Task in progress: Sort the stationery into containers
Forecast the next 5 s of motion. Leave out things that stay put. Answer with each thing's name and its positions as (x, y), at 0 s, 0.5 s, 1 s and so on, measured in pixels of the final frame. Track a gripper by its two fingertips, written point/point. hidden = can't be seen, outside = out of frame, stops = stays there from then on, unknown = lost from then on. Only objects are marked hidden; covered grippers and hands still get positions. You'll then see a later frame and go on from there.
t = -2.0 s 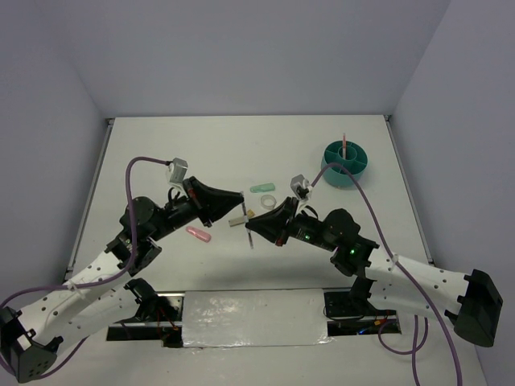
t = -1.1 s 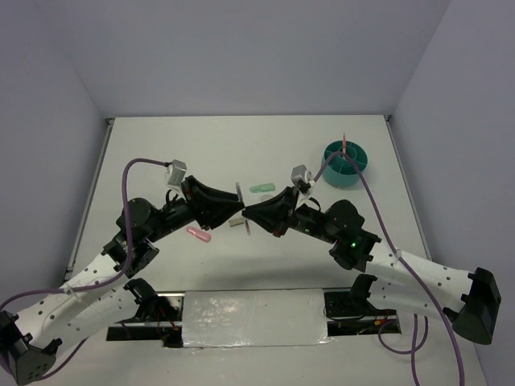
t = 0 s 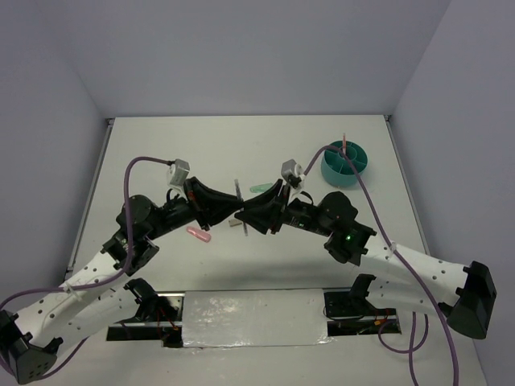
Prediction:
grey-purple pen: (241, 207) (241, 210) (241, 211) (241, 210) (243, 210) (241, 204) (271, 179) (324, 140) (357, 129) (354, 134) (345, 145)
robot's left gripper: (242, 200)/(243, 202) (240, 203)/(241, 205) (233, 173)/(244, 192) (243, 177)/(247, 183) (246, 182)/(247, 184) (245, 173)/(246, 174) (219, 167)/(240, 176) (179, 186)/(202, 191) (184, 215)/(208, 220) (163, 213)/(189, 218) (163, 213)/(189, 219)
robot's right gripper: (234, 214)/(237, 205) (231, 213)/(232, 211) (231, 213)/(232, 210) (232, 213)/(233, 211) (234, 213)/(235, 211) (234, 202)/(234, 200) (232, 191)/(233, 189) (314, 134)/(316, 134) (356, 131)/(359, 131) (351, 134)/(353, 134) (347, 134)/(356, 134)

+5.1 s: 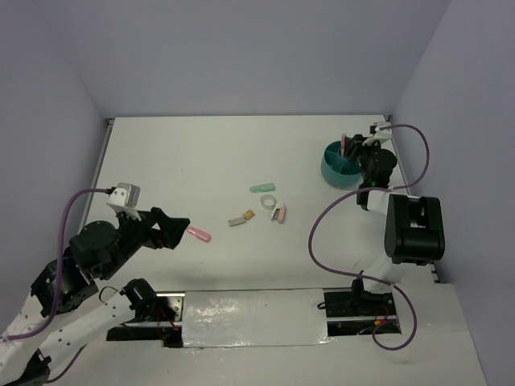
clear tape roll: (268, 202) (268, 202) hidden (268, 202) (268, 202) (268, 202) (268, 202) (311, 146) (317, 149) (323, 156) (325, 159)
robot's left gripper: (163, 213)/(189, 218) (129, 213)/(158, 201) (127, 210)/(155, 199) (134, 208)/(162, 199) (135, 208)/(163, 199) (136, 208)/(164, 199) (136, 208)/(164, 199) (136, 208)/(164, 199) (138, 207)/(166, 200) stops
robot's right gripper: (346, 136)/(356, 136) (284, 124)/(312, 120) (240, 215)/(259, 202) (255, 197)/(270, 190) (254, 201)/(264, 196) (261, 204)/(267, 202) (261, 200)/(262, 200) (303, 140)/(304, 140) (318, 150)/(318, 150) (319, 153)/(320, 153) (321, 156)/(325, 156)

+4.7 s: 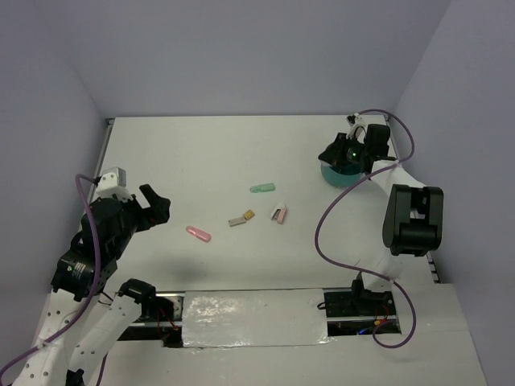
robot's left gripper: (140, 206)/(168, 199) (141, 205)/(169, 199) (141, 205)/(169, 199) (141, 205)/(169, 199) (141, 205)/(169, 199) (139, 206)/(167, 199) (137, 206)/(165, 199) (186, 205)/(213, 203) (258, 194)/(281, 202) (271, 206)/(290, 216) (275, 213)/(283, 217)
robot's right gripper: (319, 156)/(321, 156) (322, 156)/(326, 157) (325, 155)/(332, 156) (325, 156)/(333, 157) (327, 154)/(336, 156) (299, 153)/(319, 151) (278, 199)/(304, 200) (287, 188)/(314, 195) (326, 178)/(353, 188) (314, 188)/(343, 194) (319, 185)/(347, 192)

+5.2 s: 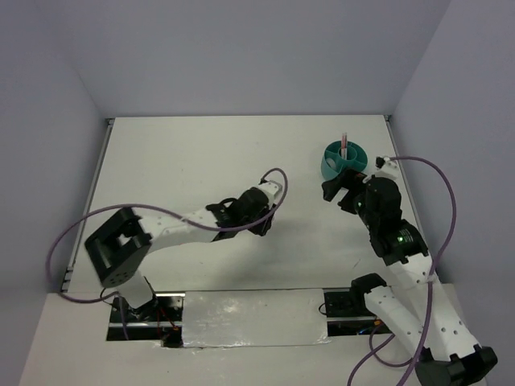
pink and white mini stapler: hidden (271, 214) (271, 216) (274, 218) (272, 217) (278, 213) (283, 211) hidden hidden hidden hidden
robot's left gripper: (262, 220)/(270, 225) (269, 214)/(274, 222) (268, 215)/(274, 223) (271, 218)/(277, 226) (271, 216)/(277, 225) (272, 215)/(278, 225) (233, 184)/(261, 190) (192, 215)/(220, 222) (193, 223)/(221, 233) stops
robot's right gripper: (323, 184)/(347, 193) (275, 204)/(295, 204) (274, 206)/(292, 206) (279, 195)/(297, 195) (268, 217)/(278, 215) (269, 214)/(276, 212) (323, 181)/(331, 185) (363, 165)/(369, 171) (361, 156)/(366, 162) (360, 158)/(365, 164) (354, 158)/(367, 172)

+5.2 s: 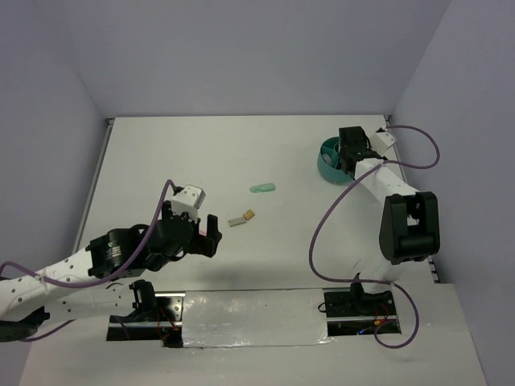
green translucent highlighter: (262, 188) (262, 188) (262, 188) (262, 188) (267, 186) (281, 159) (301, 133) (336, 129) (366, 132) (364, 142) (360, 143)
robot's left gripper: (192, 224)/(220, 234) (171, 222)/(203, 223) (152, 219)/(185, 219) (167, 217)/(198, 221) (167, 217)/(198, 221) (168, 216)/(199, 221) (170, 216)/(201, 222) (171, 217)/(201, 223) (172, 218)/(202, 225) stops
robot's right gripper: (352, 156)/(367, 172) (301, 148)/(327, 151) (259, 199)/(271, 180) (254, 199)/(261, 182) (259, 193)/(261, 189) (285, 158)/(289, 156) (300, 128)/(305, 126) (341, 105)/(346, 105) (372, 123)/(377, 125) (363, 136)/(367, 138) (360, 136)/(364, 138)

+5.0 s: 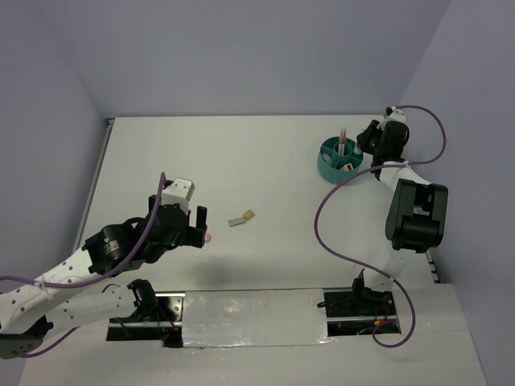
pink translucent highlighter: (199, 234) (199, 234) (199, 234) (199, 234) (199, 234) (199, 234) (206, 218) (220, 187) (249, 162) (318, 150) (370, 142)
robot's left gripper: (176, 218)/(205, 226) (175, 218)/(205, 226) (175, 218)/(204, 225) (137, 211)/(168, 203) (91, 224)/(117, 203) (102, 218)/(129, 200) (105, 215)/(133, 198) (109, 214)/(137, 198) (110, 212)/(139, 197) (114, 211)/(142, 198) (117, 209)/(146, 197)
robot's right gripper: (360, 137)/(364, 138) (358, 138)/(364, 140) (356, 139)/(365, 143) (323, 115)/(348, 118) (196, 216)/(215, 198) (186, 244)/(198, 223) (190, 238)/(191, 235) (197, 231)/(199, 227) (283, 129)/(288, 128) (379, 125)/(384, 127) (370, 137)/(374, 139)

